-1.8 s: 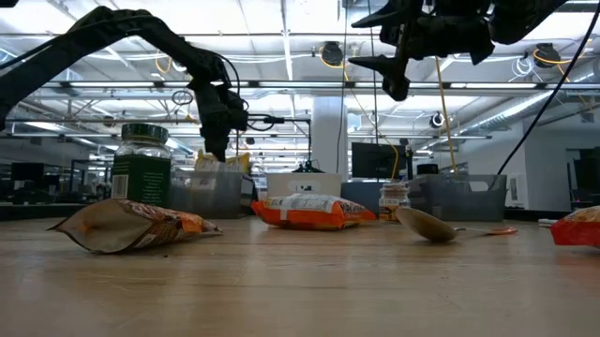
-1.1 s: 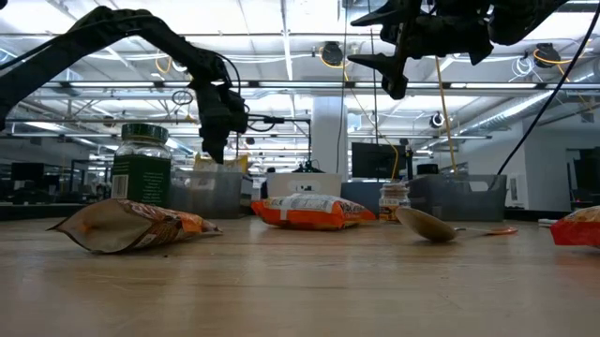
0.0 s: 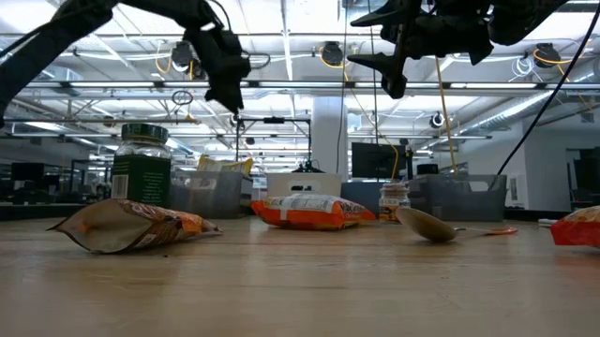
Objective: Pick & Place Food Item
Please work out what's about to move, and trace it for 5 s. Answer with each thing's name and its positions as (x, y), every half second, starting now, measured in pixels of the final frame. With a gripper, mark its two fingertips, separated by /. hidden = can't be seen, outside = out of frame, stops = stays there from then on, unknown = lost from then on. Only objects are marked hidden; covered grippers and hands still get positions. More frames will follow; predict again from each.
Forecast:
robot's left gripper: (238, 112)/(243, 106) (245, 45)/(246, 33) (226, 48)/(225, 31) (193, 23)/outside (198, 10)/outside outside (236, 27)/outside (235, 33)/(229, 1) (241, 35)/(236, 5) (246, 47)/(244, 20) (247, 56)/(246, 32)
robot's right gripper: (350, 27)/(348, 57) (345, 39)/(346, 66) (343, 40)/(345, 67) (332, 48)/(339, 75) (295, 20)/(296, 55) outside/(289, 28) outside/(267, 27) (339, 50)/(351, 69) (394, 114)/(409, 128) (416, 165)/(432, 178) (406, 174)/(416, 187)

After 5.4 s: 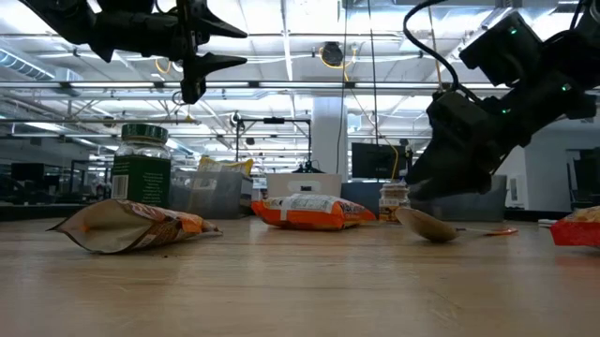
small jar with orange label: (394, 202) (394, 202) (394, 202) (395, 202) (397, 203) (399, 203) (400, 203) (399, 203) (396, 202) (391, 193) (388, 170)
robot's left gripper: (247, 58)/(247, 34) (247, 58)/(247, 34) (247, 58)/(247, 34) (247, 59)/(247, 35) (247, 61)/(246, 37) (246, 64)/(246, 40) (244, 65)/(244, 41) (244, 65)/(244, 41) (244, 65)/(244, 41) (243, 70)/(243, 46) (242, 72)/(242, 49)
robot's right gripper: (405, 183)/(416, 199) (407, 193)/(416, 205) (391, 187)/(398, 198) (380, 202)/(386, 213) (385, 202)/(390, 214) (387, 193)/(387, 201) (397, 192)/(394, 201) (397, 193)/(394, 200) (396, 196)/(393, 202) (395, 194)/(393, 199) (385, 167)/(383, 173)

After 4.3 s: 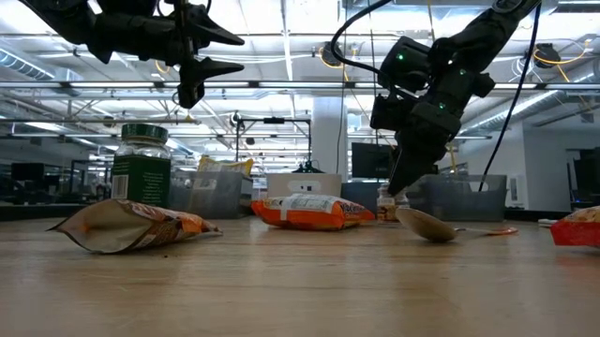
small jar with orange label: (393, 202) (389, 179) (385, 156) (411, 127) (438, 127) (445, 153) (444, 174) (445, 187) (448, 192) stops
robot's left gripper: (244, 66)/(244, 41) (242, 73)/(242, 49) (242, 72)/(242, 49) (242, 71)/(241, 47) (242, 70)/(240, 47) (241, 71)/(240, 47) (241, 71)/(240, 47) (242, 73)/(241, 50) stops
robot's right gripper: (395, 197)/(393, 202) (392, 181)/(389, 186) (382, 143)/(382, 148) (402, 111)/(406, 115) (436, 114)/(442, 116) (437, 148)/(446, 149) (434, 169)/(445, 170) (432, 180)/(445, 181) (446, 184)/(460, 183) (454, 181)/(469, 181) (448, 189)/(463, 190)

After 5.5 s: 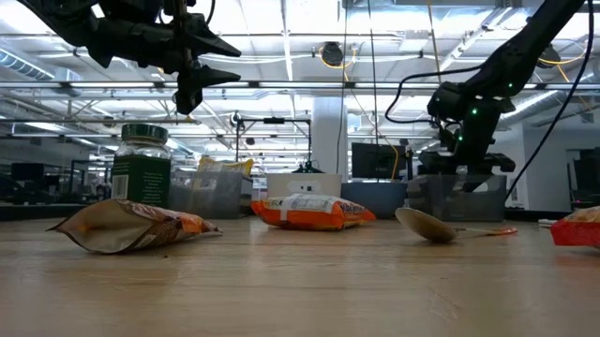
robot's left gripper: (241, 76)/(241, 53) (241, 76)/(241, 53) (241, 76)/(241, 53) (241, 76)/(241, 53) (241, 76)/(241, 53) (242, 75)/(242, 52) (251, 41)/(248, 18) (251, 25)/outside (253, 20)/outside (253, 19)/outside outside
robot's right gripper: (448, 195)/(463, 196) (447, 196)/(463, 197) (445, 198)/(464, 199) (438, 195)/(461, 198) (436, 181)/(459, 185) (435, 158)/(457, 166) (399, 47)/(403, 75) outside/(357, 19) (305, 13)/(306, 53) (298, 1)/(294, 48) outside/(299, 10)

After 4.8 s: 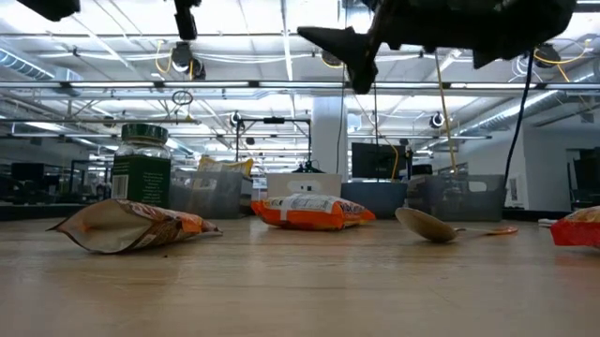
robot's left gripper: outside outside outside (114, 3)/outside outside (280, 29)/outside (310, 23)/outside outside outside outside outside
robot's right gripper: outside/(298, 32) outside outside/(313, 34) (318, 25)/(318, 61) (337, 74)/(337, 99) (407, 65)/(397, 88) (503, 97)/(453, 110) (503, 194)/(449, 195) (476, 218)/(435, 215) (481, 236)/(448, 232) (472, 237)/(453, 234)

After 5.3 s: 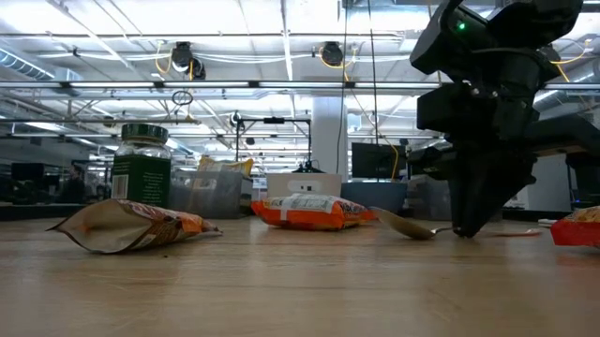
metal spoon with orange handle: (451, 227) (448, 220) (414, 118) (377, 60) (343, 66) (336, 65) (331, 63) (328, 46) (328, 24) (328, 14) (329, 10)
robot's left gripper: outside outside outside outside (302, 25)/(312, 1) (297, 43)/(308, 21) (295, 50)/(306, 28) (285, 49)/(296, 32) (269, 22)/(279, 5) (278, 1)/outside outside
robot's right gripper: (464, 236)/(462, 235) (453, 225)/(452, 225) (402, 109)/(402, 109) (371, 51)/(371, 51) (335, 64)/(335, 64) (331, 61)/(331, 61) (331, 66)/(331, 66) (325, 49)/(325, 49) (320, 14)/(320, 14) (319, 5)/(319, 5) (318, 2)/(318, 2)

